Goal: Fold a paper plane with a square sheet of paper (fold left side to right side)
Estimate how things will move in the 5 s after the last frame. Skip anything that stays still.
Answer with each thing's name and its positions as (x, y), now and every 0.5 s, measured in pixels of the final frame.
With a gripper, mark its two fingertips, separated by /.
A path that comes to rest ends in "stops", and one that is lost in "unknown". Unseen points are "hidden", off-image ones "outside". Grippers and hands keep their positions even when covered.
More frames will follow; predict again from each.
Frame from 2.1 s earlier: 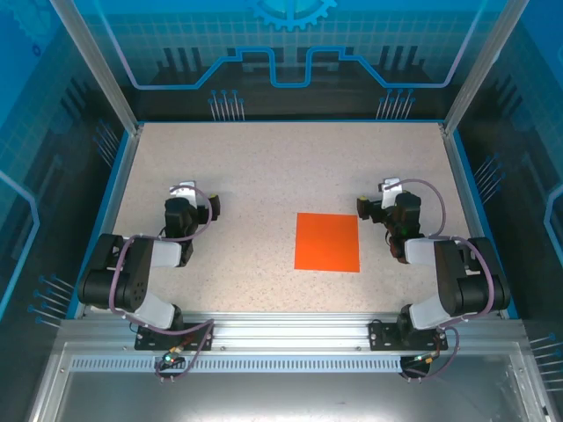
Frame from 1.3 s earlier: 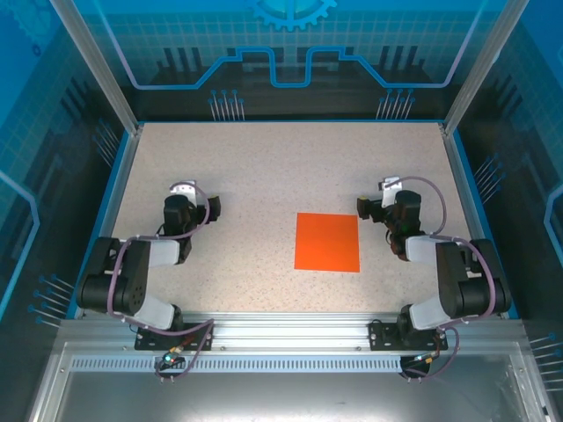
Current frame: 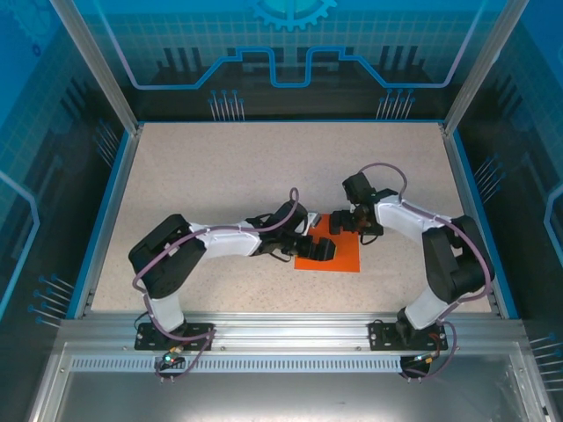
orange square paper sheet: (327, 242) (325, 241) (324, 240) (325, 230) (321, 206) (313, 198) (307, 207) (302, 217) (297, 227) stops
robot's left gripper: (309, 251)/(332, 255) (308, 254)/(332, 257) (308, 254)/(332, 256) (293, 236)/(316, 237) (272, 212)/(289, 211) (284, 200)/(291, 204) (287, 205)/(287, 205) (275, 231)/(276, 231) (272, 226)/(273, 226) (271, 227)/(272, 227) (280, 222)/(288, 220)
robot's right gripper: (337, 229)/(366, 230) (330, 235)/(360, 235) (324, 240)/(348, 241) (330, 240)/(335, 240) (329, 208)/(331, 207) (326, 204)/(327, 201) (322, 208)/(331, 200) (331, 212)/(353, 211) (321, 222)/(331, 224) (314, 226)/(321, 228) (311, 227)/(317, 229)

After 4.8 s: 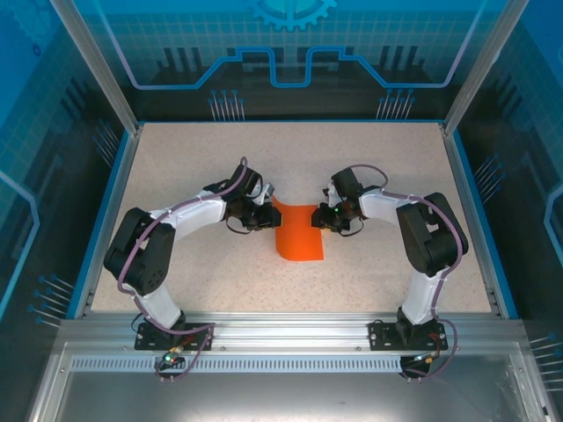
robot's left gripper: (275, 226)/(280, 225) (287, 226)/(296, 224) (291, 228)/(300, 226) (292, 228)/(299, 226) (278, 222)/(290, 220) (282, 236)/(296, 233) (284, 237)/(298, 235) stops
robot's right gripper: (313, 226)/(320, 228) (310, 229)/(317, 231) (307, 212)/(315, 216) (299, 214)/(301, 216) (308, 215)/(308, 215) (310, 218)/(314, 220) (326, 214)/(336, 218) (327, 217)/(338, 221) stops

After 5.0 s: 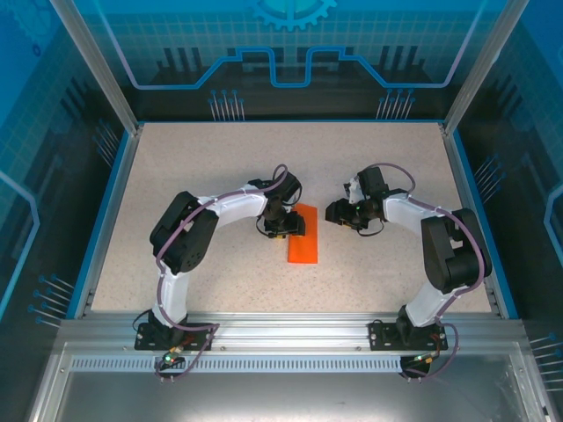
robot's left gripper: (285, 238)/(300, 237) (285, 238)/(300, 236) (285, 238)/(300, 236) (285, 238)/(300, 236) (285, 236)/(301, 235) (295, 221)/(306, 220) (300, 234)/(308, 233) (292, 241)/(300, 240) stops
robot's right gripper: (327, 219)/(338, 223) (324, 221)/(336, 225) (322, 225)/(330, 228) (313, 234)/(316, 235) (313, 236)/(316, 236) (313, 236)/(316, 237) (313, 236)/(316, 237) (313, 235)/(315, 236) (305, 219)/(307, 220) (300, 224)/(302, 225) (302, 225)/(304, 225)

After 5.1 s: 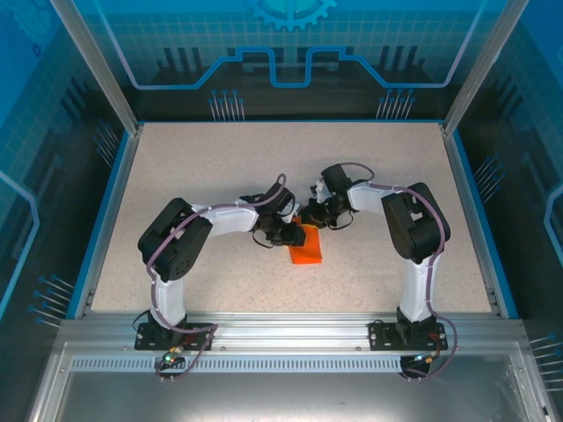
robot's left gripper: (295, 245)/(302, 245) (295, 256)/(303, 257) (291, 266)/(299, 267) (298, 246)/(308, 246) (297, 251)/(307, 251) (297, 251)/(307, 251) (297, 251)/(307, 250) (303, 236)/(313, 235) (297, 235)/(308, 233) (300, 222)/(310, 220) (305, 215)/(316, 212)
robot's right gripper: (302, 225)/(304, 225) (302, 225)/(304, 226) (302, 226)/(304, 226) (302, 226)/(304, 226) (303, 223)/(308, 224) (320, 225)/(323, 226) (317, 259)/(319, 260) stops

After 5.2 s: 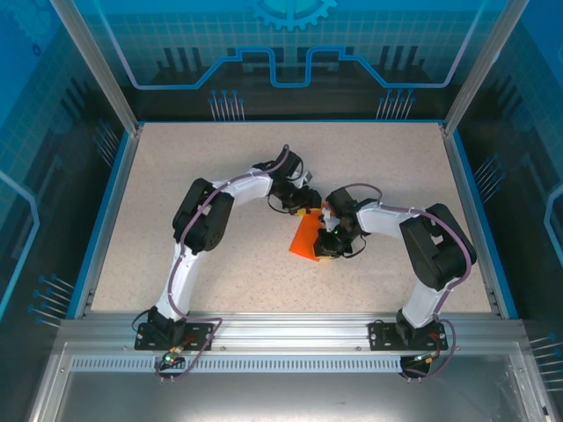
robot's left gripper: (308, 212)/(319, 209) (312, 204)/(322, 200) (312, 198)/(322, 194) (278, 196)/(289, 191) (290, 236)/(302, 233) (291, 239)/(302, 237) (297, 256)/(308, 254) (299, 257)/(310, 255) (292, 247)/(305, 244) (290, 243)/(303, 241) (289, 238)/(302, 237)
robot's right gripper: (318, 257)/(320, 258) (318, 257)/(320, 257) (317, 257)/(320, 257) (323, 236)/(335, 236) (334, 229)/(348, 231) (336, 230)/(350, 232) (336, 231)/(350, 234) (334, 231)/(347, 235) (330, 231)/(343, 236) (323, 226)/(334, 234) (321, 226)/(330, 234)

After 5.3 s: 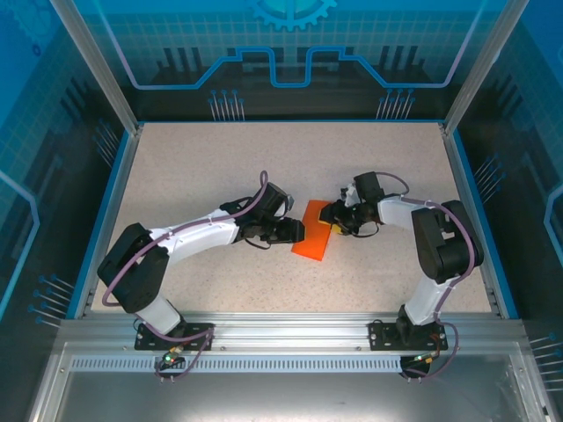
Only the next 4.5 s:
robot's left gripper: (288, 237)/(302, 236) (279, 231)/(293, 231) (269, 227)/(284, 228) (268, 227)/(283, 229) (272, 230)/(287, 232) (295, 252)/(312, 259) (304, 250)/(323, 259) (304, 251)/(312, 256) (308, 254)/(309, 254) (310, 256)/(311, 256)
robot's right gripper: (319, 221)/(327, 227) (319, 221)/(320, 221) (311, 218)/(312, 218) (305, 225)/(306, 226) (305, 222)/(306, 223) (305, 223)/(307, 224) (305, 223)/(307, 224) (306, 224)/(307, 225) (304, 223)/(307, 225) (316, 204)/(329, 212)

